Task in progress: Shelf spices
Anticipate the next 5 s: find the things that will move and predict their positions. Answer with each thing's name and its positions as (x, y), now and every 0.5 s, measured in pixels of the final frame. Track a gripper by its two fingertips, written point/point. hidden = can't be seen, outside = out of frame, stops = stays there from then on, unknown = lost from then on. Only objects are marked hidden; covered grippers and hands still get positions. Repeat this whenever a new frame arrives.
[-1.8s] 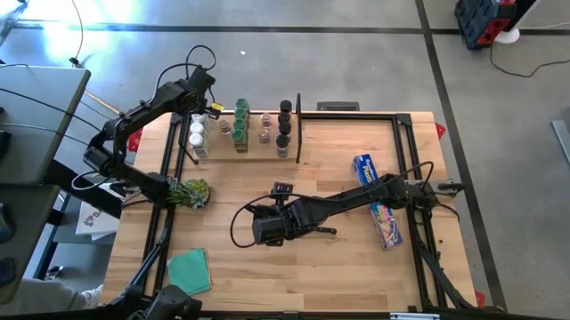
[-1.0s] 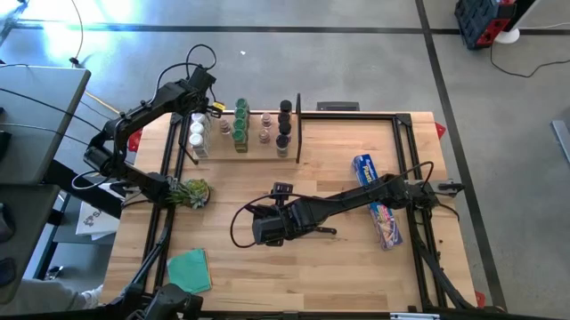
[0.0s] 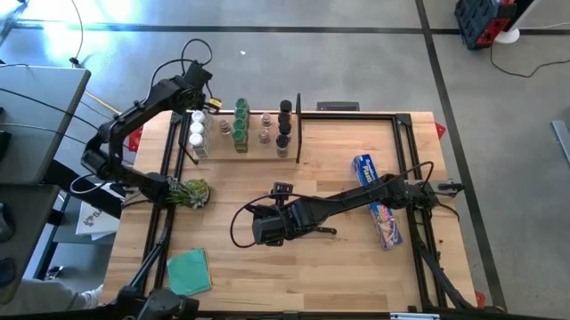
robot's left gripper: (197, 101)/(197, 101) (214, 107)/(214, 107) (224, 148)/(224, 148) (262, 206)/(262, 208) (293, 212)/(296, 223) (290, 204)/(299, 212) (298, 209)/(309, 214) (300, 212)/(311, 217) (293, 214)/(304, 221) (287, 218)/(299, 225) (287, 211)/(300, 219)
robot's right gripper: (266, 218)/(270, 197) (282, 206)/(286, 187) (303, 227)/(301, 206) (314, 231)/(315, 209) (334, 211)/(341, 191) (337, 210)/(342, 190) (340, 220)/(344, 199) (345, 230)/(346, 208) (348, 236)/(348, 214) stops

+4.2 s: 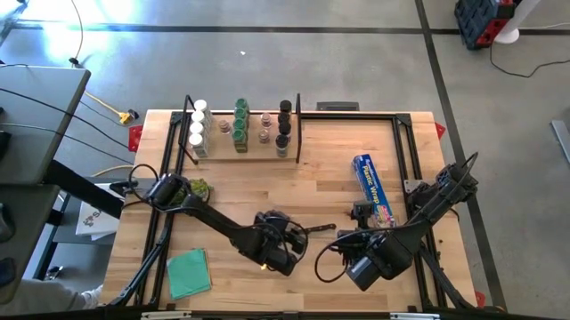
robot's left gripper: (289, 216)/(300, 223) (286, 214)/(299, 222) (287, 214)/(298, 220) (290, 219)/(292, 229) (295, 222)/(293, 236) (290, 218)/(295, 234) (286, 222)/(299, 231) (290, 223)/(298, 229) stops

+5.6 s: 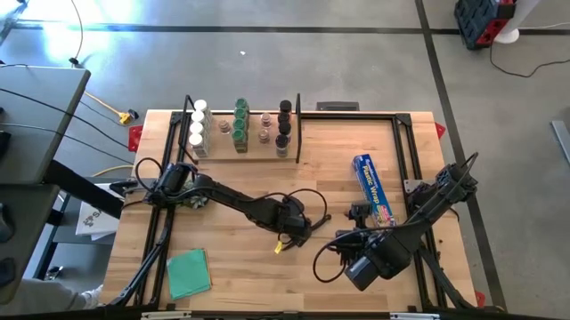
robot's left gripper: (289, 217)/(298, 226) (292, 213)/(299, 224) (293, 209)/(298, 223) (295, 212)/(298, 221) (268, 199)/(270, 209) (224, 164)/(229, 172) (223, 150)/(227, 158) (222, 141)/(226, 149) (223, 141)/(227, 149) (221, 138)/(227, 149) (221, 133)/(226, 144)
robot's right gripper: (345, 236)/(345, 215) (345, 237)/(345, 215) (345, 237)/(346, 216) (345, 238)/(346, 216) (349, 239)/(349, 218) (345, 247)/(346, 224) (340, 247)/(341, 225) stops

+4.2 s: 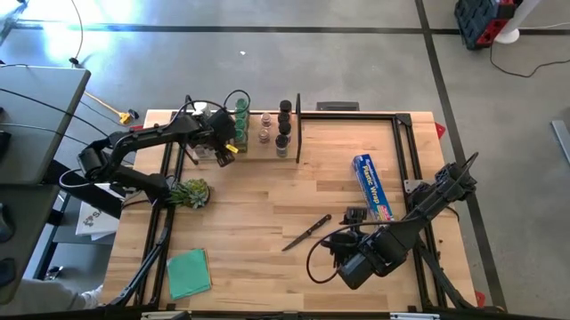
robot's left gripper: (222, 139)/(227, 149) (221, 137)/(226, 148) (222, 133)/(228, 144) (225, 124)/(230, 136) (221, 126)/(227, 138) (220, 141)/(225, 150) (219, 136)/(224, 145) (220, 128)/(226, 138) (226, 130)/(231, 140) (224, 158)/(222, 171) (224, 177)/(220, 190)
robot's right gripper: (338, 247)/(340, 224) (338, 247)/(340, 224) (338, 247)/(340, 224) (338, 247)/(340, 225) (339, 249)/(341, 227) (339, 249)/(341, 226) (339, 249)/(341, 226) (341, 238)/(341, 215) (331, 215)/(331, 194) (347, 193)/(347, 192) (347, 183)/(347, 182)

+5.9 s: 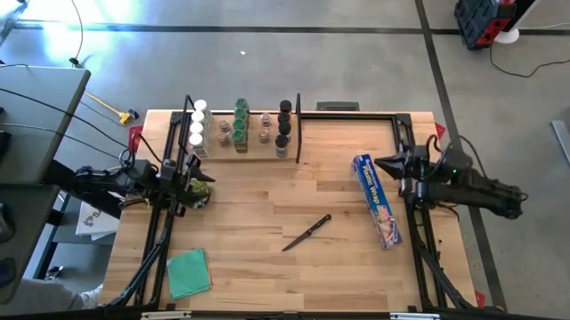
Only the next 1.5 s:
robot's left gripper: (215, 182)/(211, 194) (221, 188)/(217, 200) (225, 185)/(223, 197) (225, 184)/(224, 196)
robot's right gripper: (373, 161)/(373, 160) (356, 170)/(356, 170) (355, 191)/(355, 190) (355, 191)/(355, 190)

